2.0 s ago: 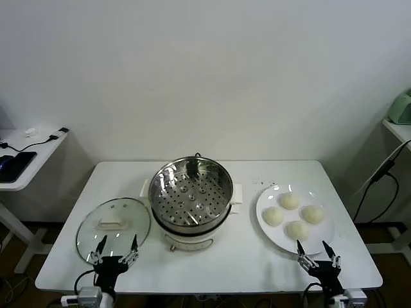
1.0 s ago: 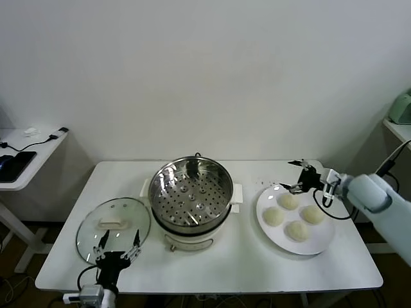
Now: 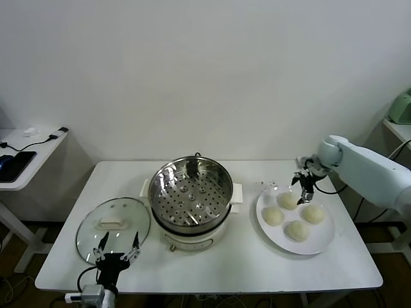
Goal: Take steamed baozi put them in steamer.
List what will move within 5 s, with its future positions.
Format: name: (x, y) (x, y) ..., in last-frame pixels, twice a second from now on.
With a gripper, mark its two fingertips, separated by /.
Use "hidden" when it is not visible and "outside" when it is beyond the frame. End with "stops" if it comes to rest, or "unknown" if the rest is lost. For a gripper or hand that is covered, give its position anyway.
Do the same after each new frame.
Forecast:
white baozi: (290, 201) (288, 201) (288, 200) (274, 172) (233, 169) (205, 175) (196, 178) stops
robot's right gripper: (292, 188)/(297, 207) (291, 191)/(294, 209) (290, 191)/(293, 205) (269, 158)/(276, 173) (214, 159)/(229, 169) (197, 173)/(212, 178) (187, 174)/(202, 178) (183, 170)/(205, 177) (224, 150)/(243, 165) (276, 180)/(286, 201) (280, 200)/(286, 221)

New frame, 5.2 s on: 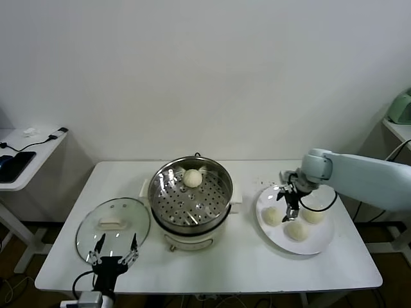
white baozi: (274, 216) (273, 216) (269, 203) (251, 176) (200, 176) (178, 191) (171, 195) stops
robot's left gripper: (104, 232)/(134, 231) (105, 230)/(135, 230) (105, 230)/(135, 229) (106, 226)/(137, 226) (106, 222)/(137, 223) (108, 222)/(138, 223) (109, 223)/(139, 223) (109, 224)/(139, 225) (108, 225)/(138, 225) (108, 227)/(138, 227) (107, 228)/(137, 229)
robot's right gripper: (277, 204)/(282, 225) (272, 208)/(275, 226) (273, 198)/(275, 212) (241, 161)/(244, 177) (192, 173)/(194, 189) (176, 184)/(177, 200) (169, 185)/(170, 205) (188, 169)/(191, 191) (268, 173)/(276, 196) (298, 206)/(305, 229) (299, 218)/(304, 241)

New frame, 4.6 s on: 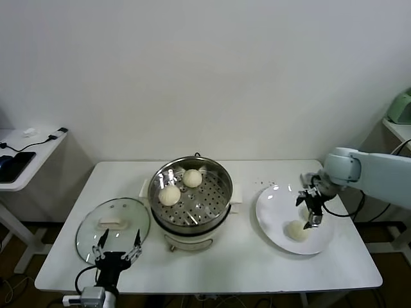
white baozi: (298, 231) (298, 231) (298, 227) (284, 223) (251, 217) (218, 211) (194, 210) (189, 214) stops
robot's right gripper: (299, 210)/(305, 233) (298, 220)/(303, 242) (297, 223)/(301, 241) (292, 200)/(298, 218) (236, 164)/(250, 180) (196, 194)/(218, 200) (184, 213)/(204, 215) (175, 214)/(201, 217) (196, 181)/(221, 189) (277, 157)/(293, 178) (311, 188)/(320, 210)

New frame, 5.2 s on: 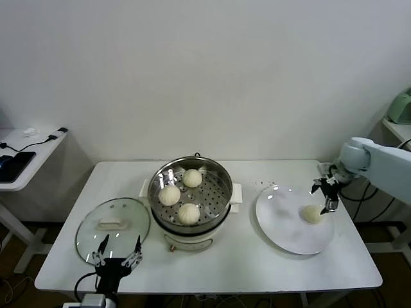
white baozi: (313, 214) (312, 214) (311, 213) (284, 190) (252, 170) (231, 183) (210, 196) stops
robot's left gripper: (108, 233)/(138, 233) (108, 234)/(138, 234) (105, 232)/(136, 232) (107, 229)/(138, 230) (108, 225)/(139, 225) (107, 224)/(138, 224) (108, 225)/(139, 226) (106, 226)/(136, 227) (105, 223)/(136, 223) (100, 220)/(131, 219) (98, 221)/(129, 219)
robot's right gripper: (314, 196)/(322, 217) (311, 204)/(317, 224) (311, 207)/(316, 223) (293, 180)/(298, 196) (241, 162)/(246, 179) (210, 178)/(214, 195) (209, 189)/(213, 206) (204, 176)/(208, 198) (215, 119)/(207, 141) (267, 115)/(247, 128) (301, 155)/(278, 159)

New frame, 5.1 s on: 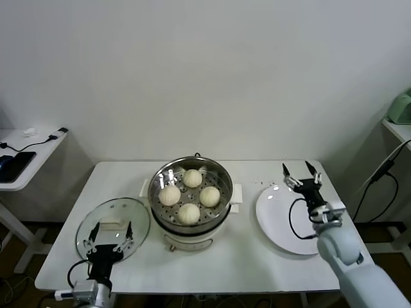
glass lid with white handle: (113, 231) (113, 231) (113, 231) (113, 231) (113, 231) (113, 231) (110, 230) (109, 221) (120, 204) (132, 187) (157, 188)
robot's left gripper: (98, 221)/(129, 220) (86, 217)/(118, 220) (92, 216)/(111, 228) (100, 218)/(109, 231) (104, 210)/(110, 224) (105, 211)/(109, 221) (106, 214)/(106, 216) (92, 205)/(92, 207) (79, 178)/(80, 180) (118, 164)/(119, 166) (164, 164)/(165, 166)
robot's right gripper: (305, 164)/(281, 167) (308, 203)/(284, 204) (306, 217)/(283, 217) (305, 220)/(281, 221) (306, 224)/(282, 224) (303, 225)/(279, 226) (301, 224)/(277, 226) (303, 223)/(279, 225) (306, 224)/(282, 226) (308, 225)/(283, 227) (314, 227)/(289, 229)

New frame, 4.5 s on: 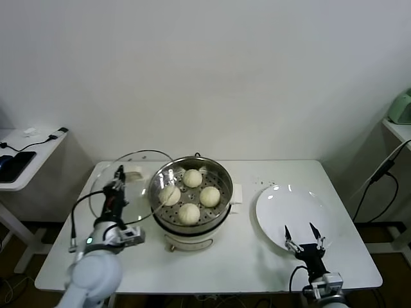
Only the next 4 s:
glass lid with white handle: (132, 187) (157, 188) (182, 190) (191, 191) stops
robot's left gripper: (118, 164)/(119, 166) (164, 164)/(165, 166) (186, 165)/(186, 167) (184, 168)/(184, 169) (183, 171)/(183, 172) (180, 168)/(184, 178) (179, 164)/(198, 182) (121, 181)/(151, 184) (86, 207)/(116, 204)
robot's right gripper: (308, 225)/(283, 227) (314, 227)/(289, 229) (320, 226)/(294, 227) (323, 223)/(296, 223) (322, 223)/(296, 222) (320, 222)/(294, 222) (316, 222)/(290, 222) stops

